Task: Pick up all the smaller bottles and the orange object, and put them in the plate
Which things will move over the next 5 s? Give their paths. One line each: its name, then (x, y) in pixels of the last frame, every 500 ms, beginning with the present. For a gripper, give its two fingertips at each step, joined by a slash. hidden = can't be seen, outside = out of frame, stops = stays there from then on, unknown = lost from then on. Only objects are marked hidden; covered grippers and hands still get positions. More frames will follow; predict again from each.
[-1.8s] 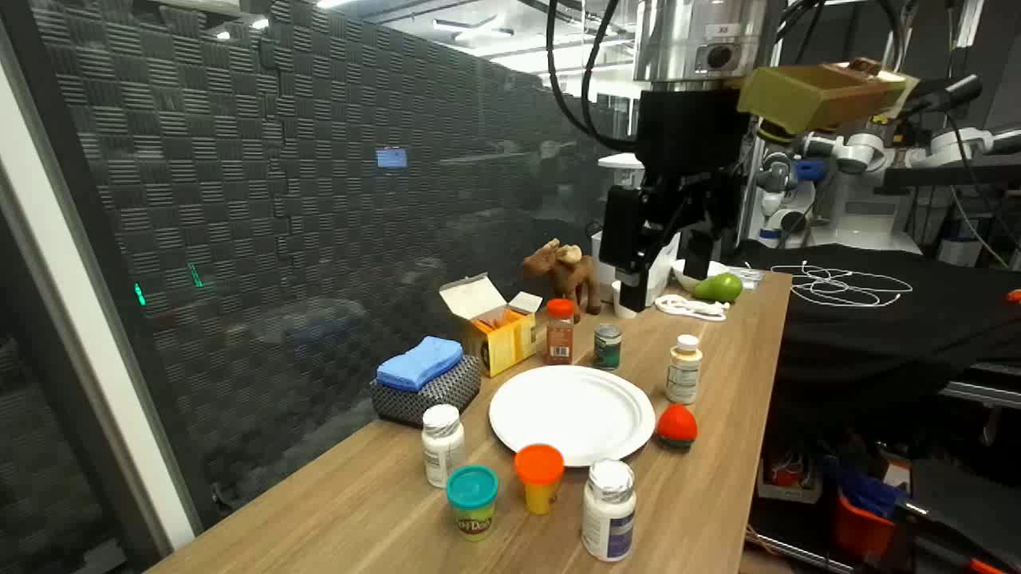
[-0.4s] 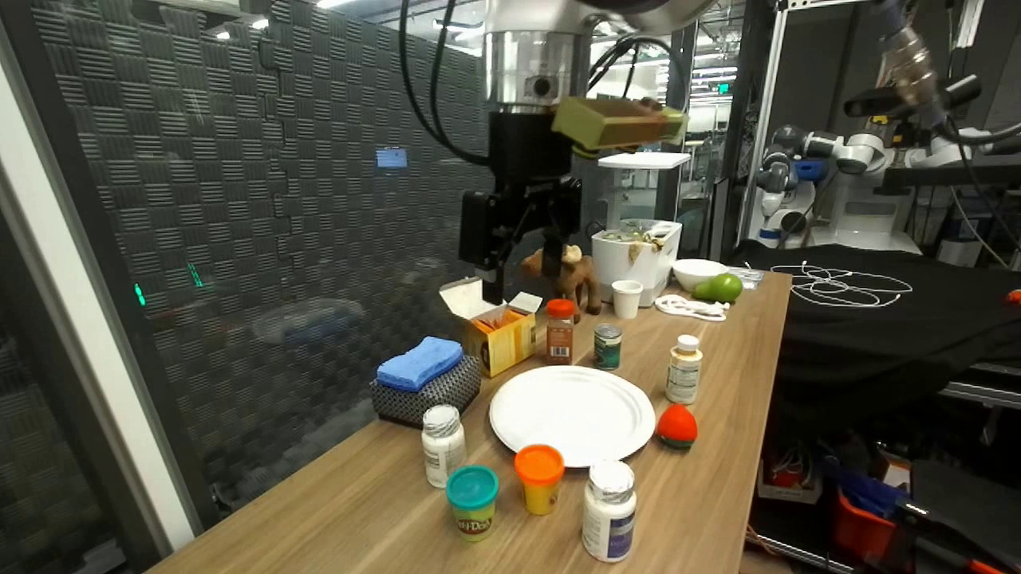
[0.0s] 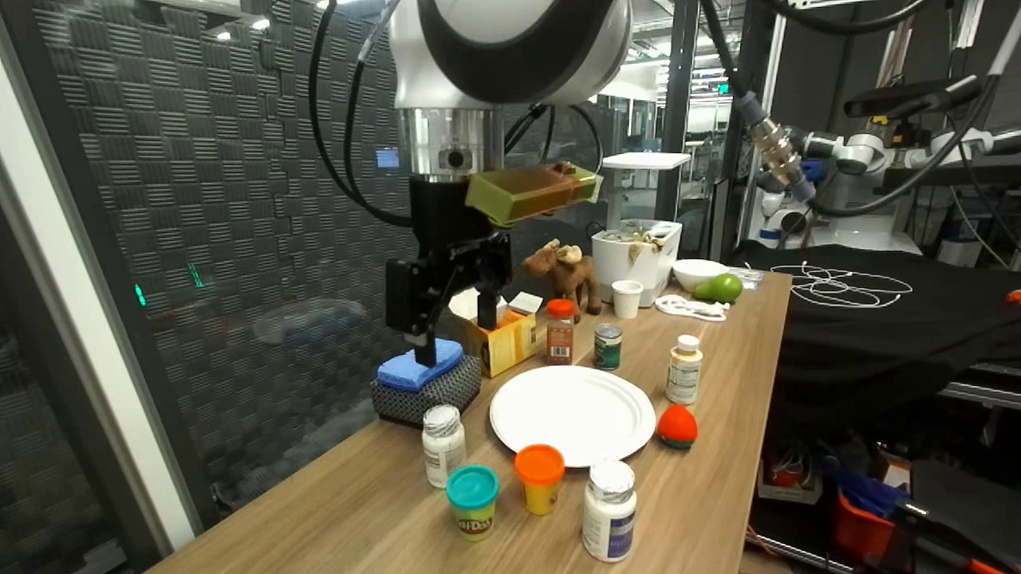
small white pill bottle: (444, 445) (444, 445) (444, 445) (444, 445) (444, 445) (441, 433) (449, 391) (502, 344) (545, 358) (544, 365) (542, 371)
gripper: (486, 326)/(431, 359) (461, 356)/(409, 396) (456, 383)/(405, 427) (469, 396)/(419, 440) (471, 402)/(422, 445) (460, 413)/(434, 436) (456, 357)/(431, 372) (521, 320)/(497, 332) (562, 338)/(539, 349) (558, 357)/(535, 367) (556, 324)/(511, 342)

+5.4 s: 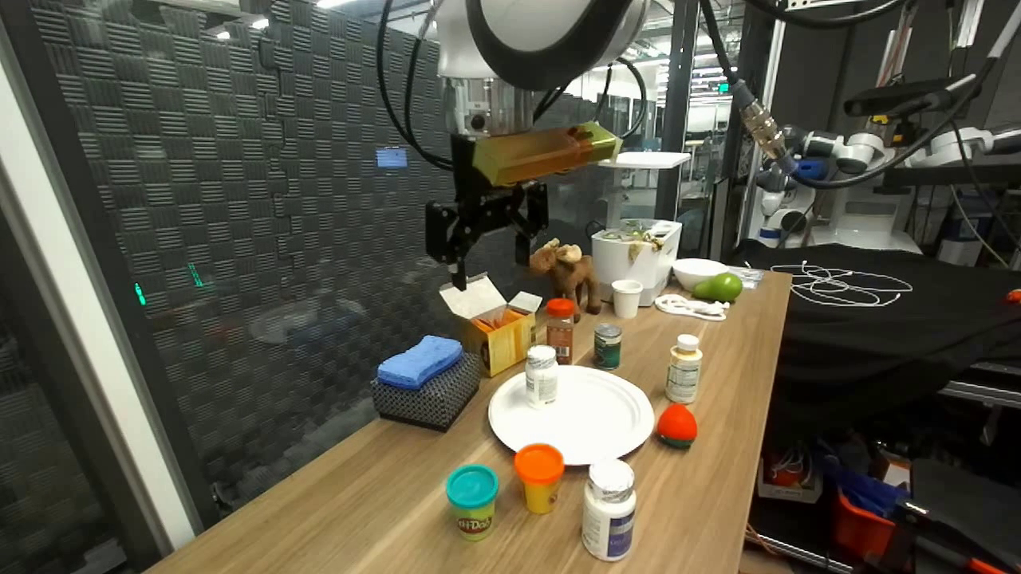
Play-Doh tub with teal lid: (472, 502) (472, 502) (472, 502) (472, 502) (472, 502) (471, 503) (465, 489) (474, 434) (512, 397) (541, 403) (543, 404)
gripper: (521, 265)/(464, 287) (470, 323)/(411, 361) (474, 328)/(416, 367) (461, 392)/(405, 446) (482, 438)/(433, 500) (496, 471)/(455, 534) (483, 489)/(461, 523) (481, 416)/(451, 441) (533, 396)/(502, 413) (563, 408)/(532, 421) (563, 404)/(532, 414)

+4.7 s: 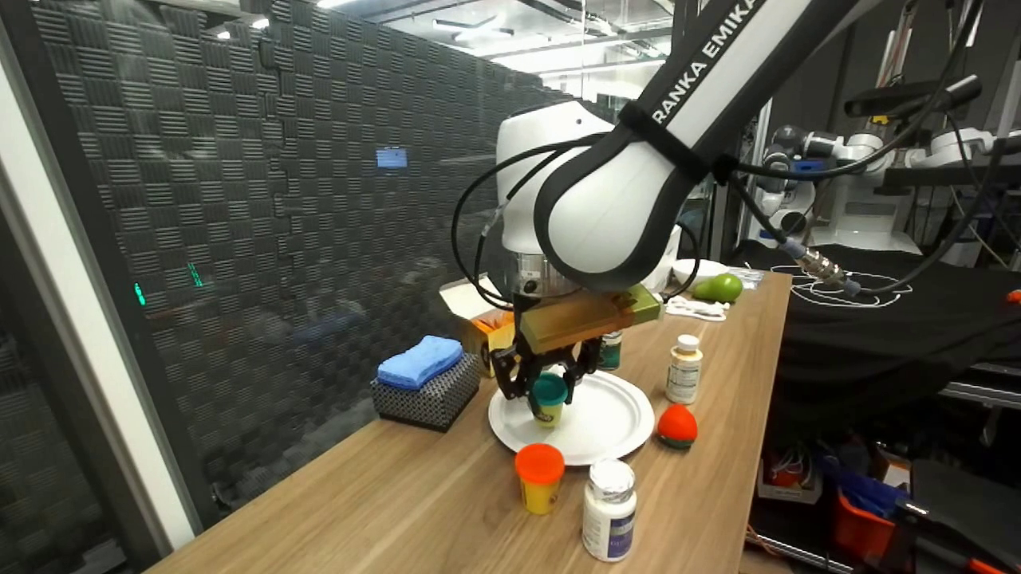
yellow tub with orange lid: (539, 478) (539, 478) (539, 478) (539, 478) (539, 478) (539, 477) (540, 474) (541, 471) (553, 451) (568, 426) (567, 419)
gripper: (565, 403)/(534, 413) (558, 411)/(527, 421) (555, 406)/(511, 419) (549, 398)/(482, 421) (564, 437)/(488, 469) (581, 455)/(506, 490) (584, 445)/(516, 475) (562, 450)/(522, 468) (567, 428)/(526, 443) (588, 413)/(549, 423) (591, 396)/(553, 404)

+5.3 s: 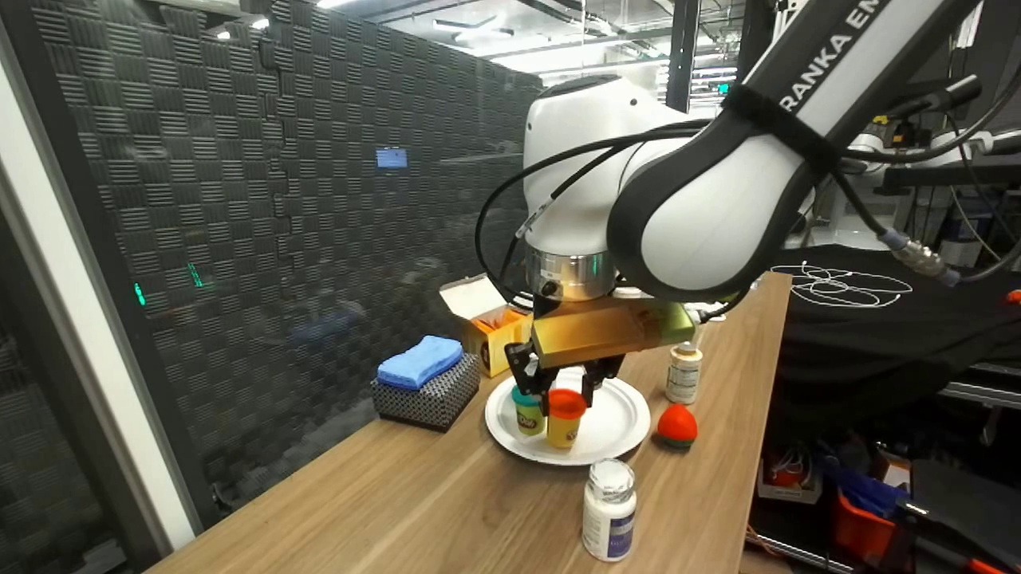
white bottle with blue label: (608, 510) (608, 510) (608, 510) (608, 510) (608, 510) (608, 510) (608, 510) (612, 507) (622, 494) (642, 441) (625, 397)
gripper: (584, 402)/(546, 410) (568, 405)/(530, 414) (569, 403)/(502, 425) (612, 430)/(531, 459) (655, 473)/(565, 505) (648, 464)/(561, 481) (640, 469)/(555, 480) (636, 496)/(578, 502) (645, 485)/(603, 491) (665, 427)/(624, 436) (647, 376)/(612, 383)

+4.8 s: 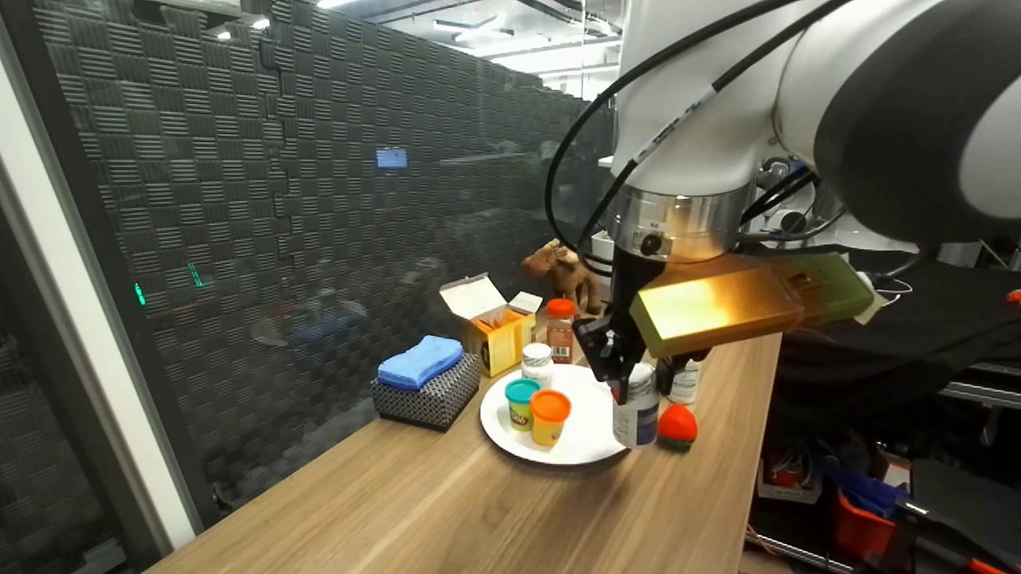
white bottle with blue label: (635, 405) (611, 388) (592, 403) (577, 405) stops
gripper: (657, 389)/(619, 398) (632, 374)/(599, 378) (612, 389)/(581, 393) (594, 393)/(564, 398) (603, 386)/(550, 394) (627, 365)/(561, 367) (678, 361)/(605, 357) (686, 364)/(613, 360) (713, 383)/(643, 381) (717, 421)/(648, 421) (698, 425)/(653, 424)

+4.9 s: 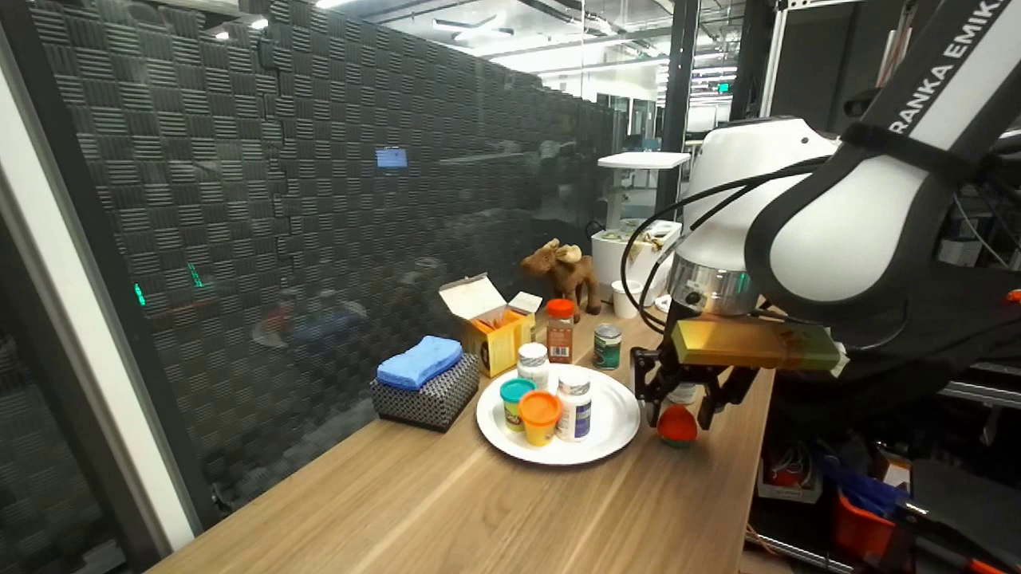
orange-red toy strawberry: (676, 426) (672, 424) (657, 407) (629, 389) (608, 391) (611, 406) (606, 405) stops
gripper: (701, 426)/(652, 424) (688, 423)/(654, 421) (675, 407)/(641, 405) (647, 389)/(615, 385) (624, 391)/(593, 387) (627, 405)/(596, 403) (622, 405)/(591, 403) (638, 399)/(579, 394) (633, 384)/(573, 377) (623, 361)/(564, 352) (626, 355)/(568, 351)

